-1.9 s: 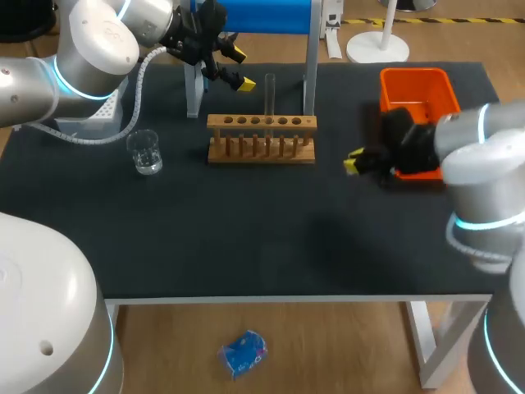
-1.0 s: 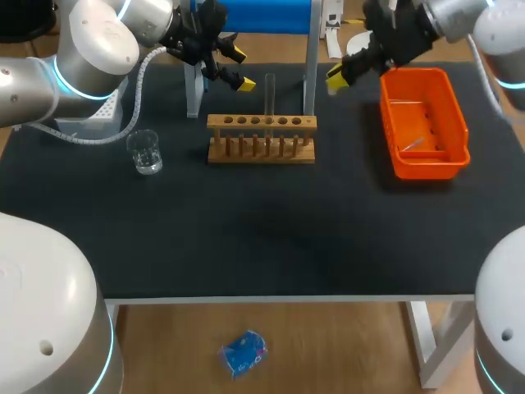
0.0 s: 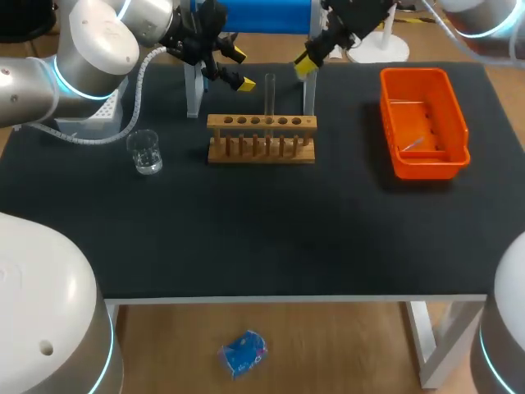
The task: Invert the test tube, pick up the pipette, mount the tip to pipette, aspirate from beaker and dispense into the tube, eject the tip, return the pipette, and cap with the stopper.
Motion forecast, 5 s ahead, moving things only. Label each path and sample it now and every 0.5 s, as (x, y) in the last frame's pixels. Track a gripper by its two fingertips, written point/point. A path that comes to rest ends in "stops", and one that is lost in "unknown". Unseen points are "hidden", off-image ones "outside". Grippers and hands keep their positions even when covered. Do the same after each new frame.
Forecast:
small white stopper: (302, 75) (294, 72) (286, 70) (279, 68) (276, 70) (272, 72) stops
robot's right gripper: (295, 72)/(294, 68) (276, 67)/(275, 63) (272, 64)/(271, 58) (274, 66)/(273, 60) (267, 71)/(267, 65) (265, 74)/(264, 68) (264, 70)/(264, 65) (263, 71)/(263, 66) (265, 67)/(265, 62) stops

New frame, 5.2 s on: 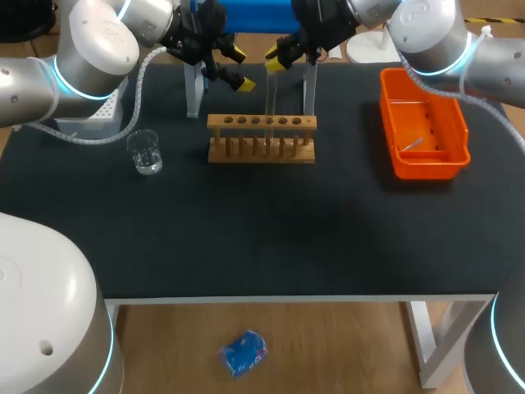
robot's right gripper: (265, 67)/(264, 62) (264, 70)/(264, 65) (264, 67)/(263, 62) (264, 71)/(264, 66) (265, 69)/(265, 64) (265, 74)/(265, 69) (266, 76)/(266, 71) (265, 78)/(265, 73) stops

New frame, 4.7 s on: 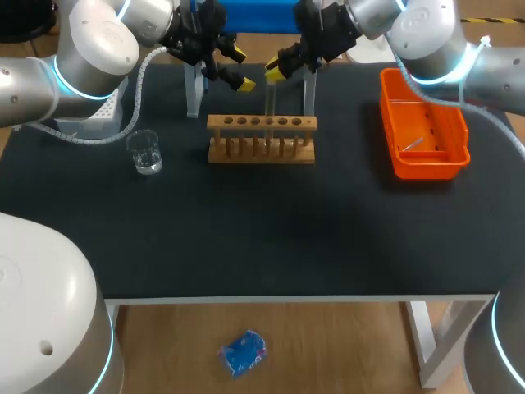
robot's right gripper: (266, 79)/(266, 74) (266, 80)/(266, 76) (267, 90)/(266, 67) (269, 83)/(267, 57) (271, 71)/(270, 66) (264, 64)/(264, 64) stops

